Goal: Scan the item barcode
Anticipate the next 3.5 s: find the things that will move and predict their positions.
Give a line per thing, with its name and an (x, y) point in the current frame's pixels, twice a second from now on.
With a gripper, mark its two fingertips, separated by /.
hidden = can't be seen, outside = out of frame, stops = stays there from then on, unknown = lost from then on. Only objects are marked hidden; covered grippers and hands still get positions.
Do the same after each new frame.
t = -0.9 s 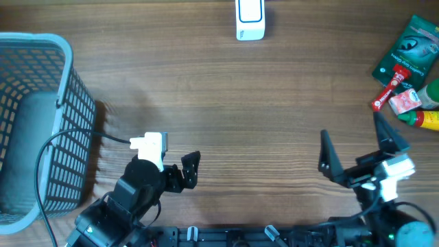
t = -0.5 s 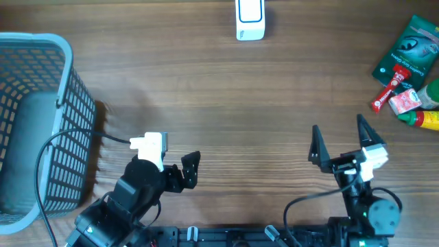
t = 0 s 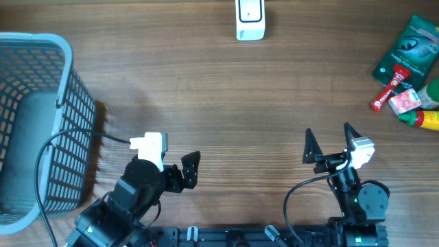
robot's left gripper: (165, 151)/(198, 154) (165, 151)/(198, 154) (126, 113)/(164, 121) (119, 123)/(155, 126) (121, 132)/(156, 131) (122, 132)/(156, 131) (119, 132)/(154, 131) (114, 133)/(150, 130)

